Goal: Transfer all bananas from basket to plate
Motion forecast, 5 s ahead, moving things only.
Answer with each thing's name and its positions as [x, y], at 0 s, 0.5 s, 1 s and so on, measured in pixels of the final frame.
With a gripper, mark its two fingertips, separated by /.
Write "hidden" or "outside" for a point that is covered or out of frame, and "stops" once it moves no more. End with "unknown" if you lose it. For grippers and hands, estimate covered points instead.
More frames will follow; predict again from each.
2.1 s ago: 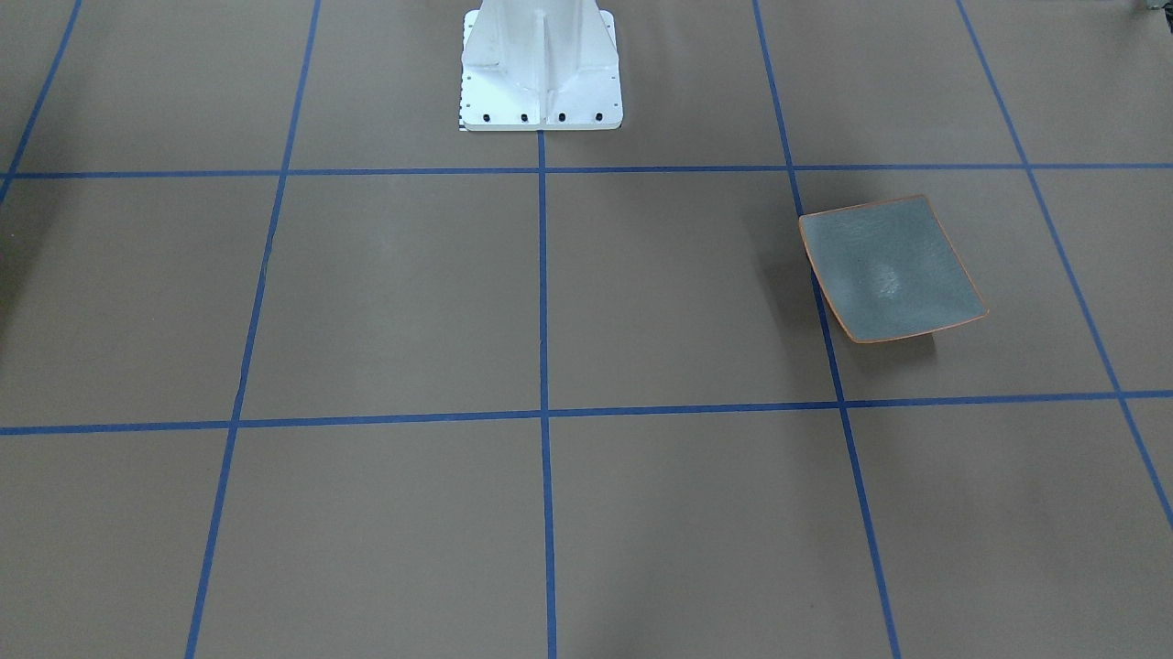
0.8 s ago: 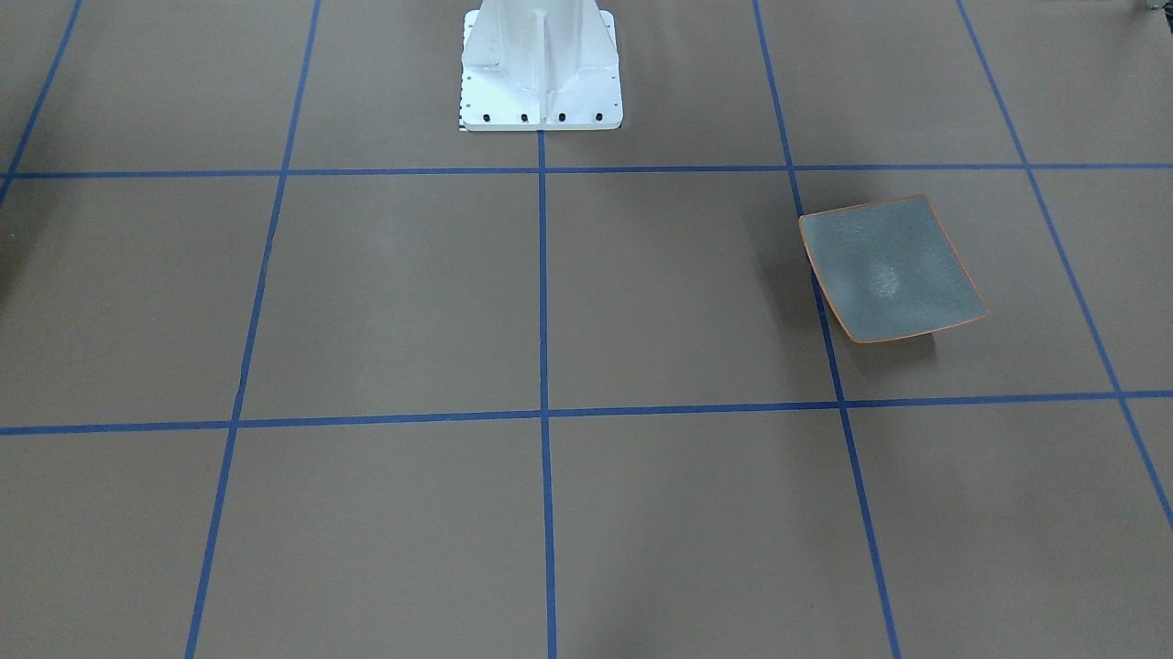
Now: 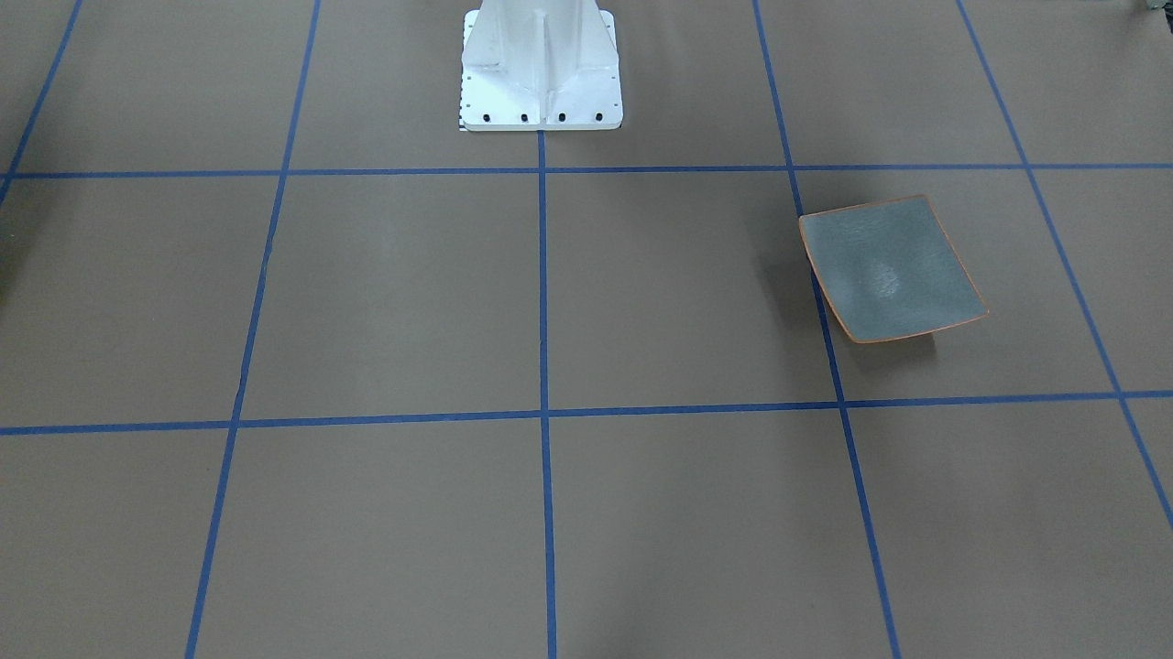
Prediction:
yellow banana: hidden hidden hidden hidden hidden [112, 320] [169, 305] [278, 277] [386, 249] [418, 242] [430, 241]
robot's left gripper: outside outside outside outside outside [1171, 398]/[1101, 392] [1018, 413]/[950, 407] [874, 393]/[822, 390] [696, 335]/[646, 319] [587, 284]/[531, 253] [524, 261]/[469, 219]
robot's right gripper: outside outside outside outside outside [5, 288]/outside [255, 266]/[223, 278] [369, 219]/[339, 229] [415, 197]/[387, 210] [440, 199]/[413, 215] [445, 205]/[420, 222]

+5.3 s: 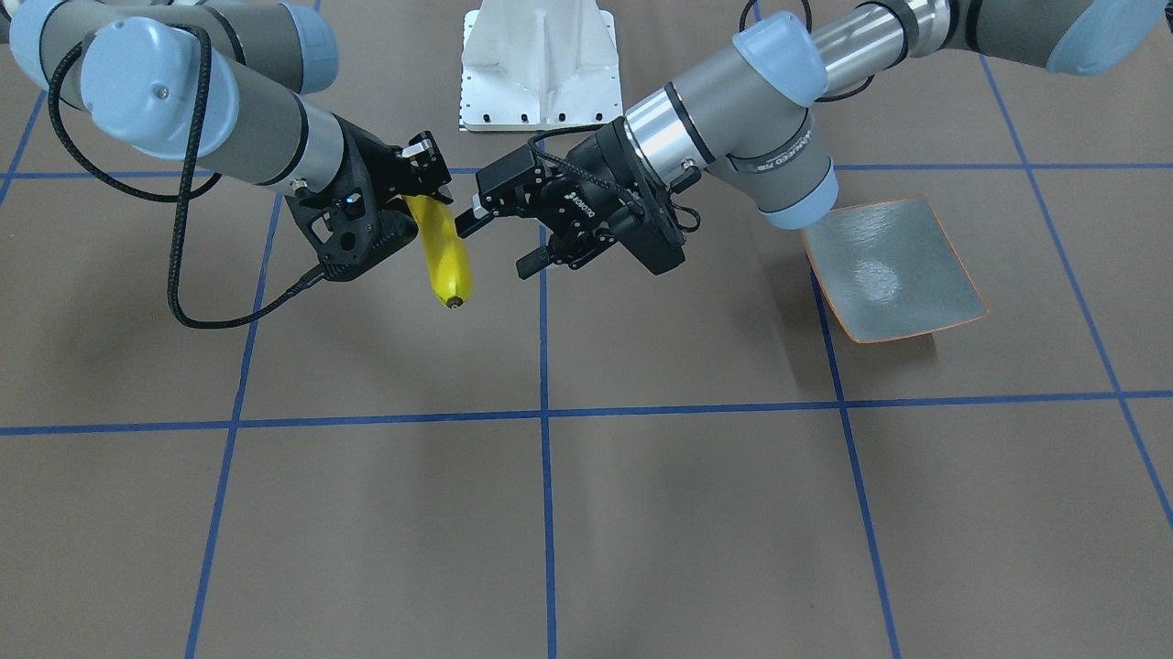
yellow banana: [438, 240] [441, 238] [442, 238] [442, 238] [442, 238] [441, 238] [441, 238] [440, 238] [444, 239] [509, 277] [573, 316]
robot's left gripper: [516, 271]/[460, 230] [497, 274]/[440, 235] [480, 281]/[422, 244] [464, 284]/[414, 254] [451, 278]/[410, 254] [442, 274]/[414, 258] [441, 273]/[415, 258] [442, 271]/[416, 256] [449, 275]/[424, 262] [474, 304]/[449, 293] [575, 353]/[551, 346]
robot's right gripper: [448, 200]/[423, 217] [451, 193]/[425, 211] [450, 193]/[425, 210] [450, 193]/[424, 211] [450, 193]/[425, 210] [448, 195]/[422, 212] [461, 178]/[402, 216] [466, 171]/[402, 210] [456, 171]/[391, 211] [421, 179]/[352, 220] [300, 265]/[212, 294]

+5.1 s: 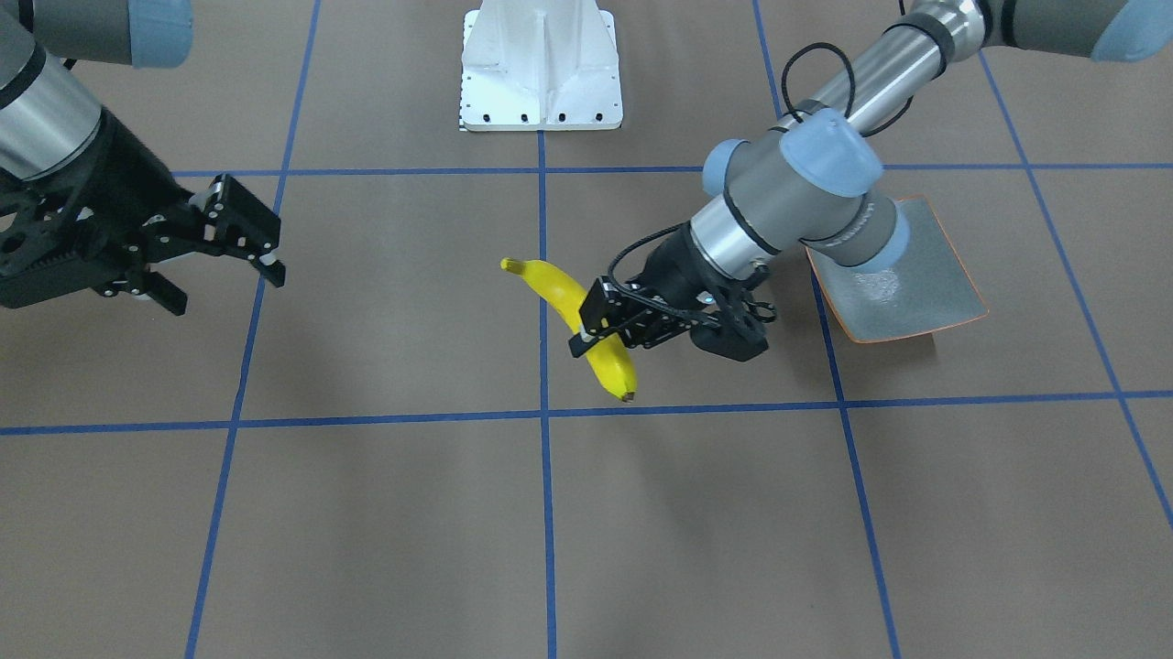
yellow banana: [581, 320] [718, 307] [824, 292] [874, 273] [884, 271] [893, 269] [899, 267] [895, 266] [891, 266] stops
robot's left gripper: [593, 357]/[570, 351] [754, 344]/[729, 338] [842, 329]/[819, 322] [891, 306]/[867, 299] [911, 296]/[887, 290] [923, 302]/[896, 296] [956, 301]/[898, 289] [993, 296]/[935, 283] [1012, 304]/[954, 291] [1004, 318]/[945, 304] [998, 325]/[939, 310]
robot's right gripper: [281, 280]/[191, 306] [174, 337]/[76, 354] [134, 352]/[35, 365] [128, 352]/[31, 364] [128, 353]/[30, 365] [130, 355]/[34, 366] [130, 355]/[34, 366] [114, 351]/[18, 364] outside outside outside

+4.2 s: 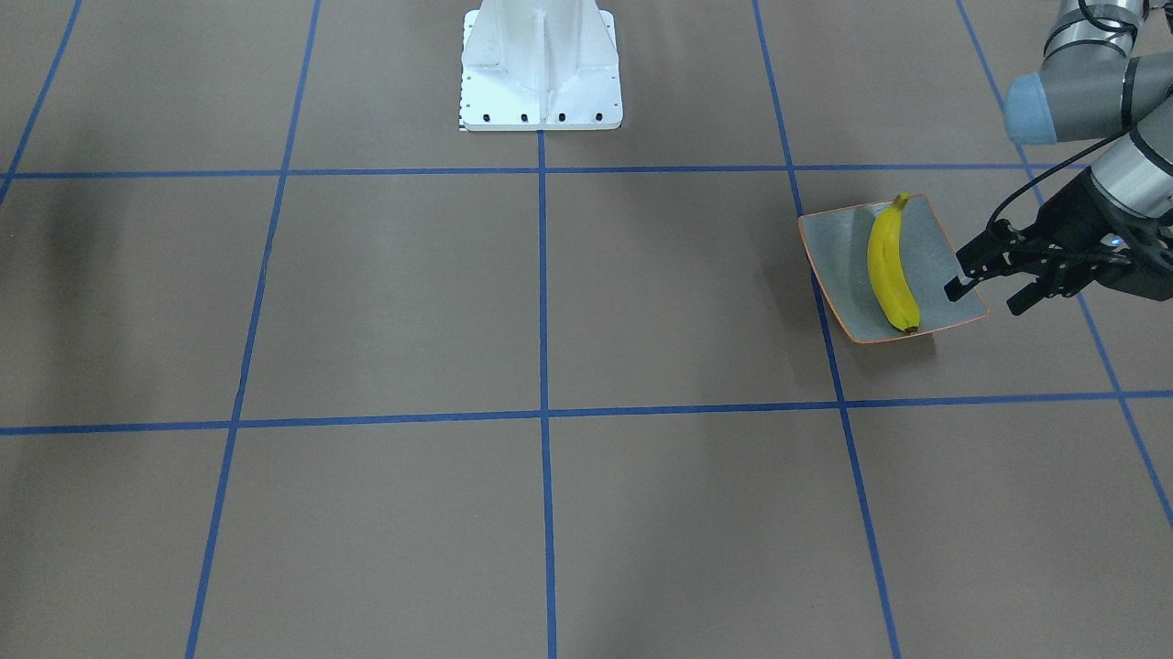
robot's left gripper: [1007, 311]/[949, 297] [1001, 323]/[942, 308] [996, 326]/[937, 312] [1002, 332]/[941, 318] [1004, 334]/[943, 321] [1002, 335]/[941, 321] stops

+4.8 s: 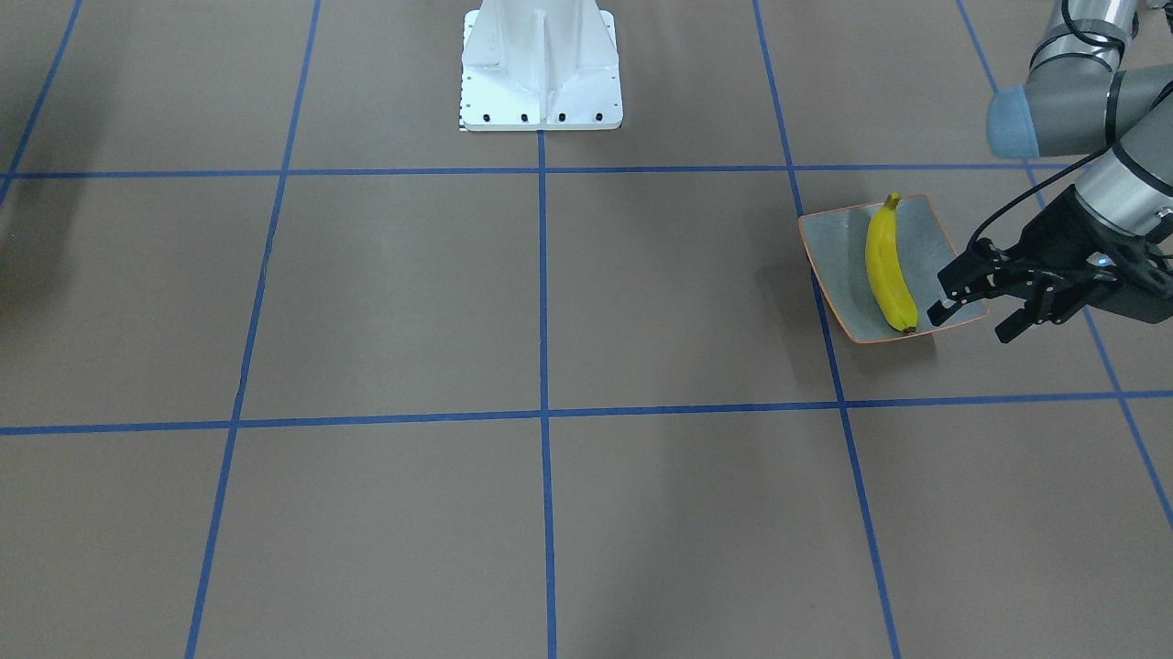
yellow banana: hidden hidden hidden hidden hidden hidden [2, 256] [97, 284] [227, 280] [361, 272] [479, 264]
robot's left gripper: [996, 339]/[933, 322] [995, 339]/[933, 322] [995, 339]/[933, 321] [995, 339]/[933, 321] [994, 338]/[932, 320] [996, 339]/[933, 323] [994, 348]/[932, 332] [914, 365]/[853, 353] [773, 344]/[718, 333] [660, 309]/[615, 289] [587, 277]/[545, 250]
robot's right gripper: outside outside outside outside outside outside [18, 210]/outside [140, 229]/[105, 240] [297, 215]/[264, 224] [421, 215]/[392, 225] [481, 226]/[454, 239]

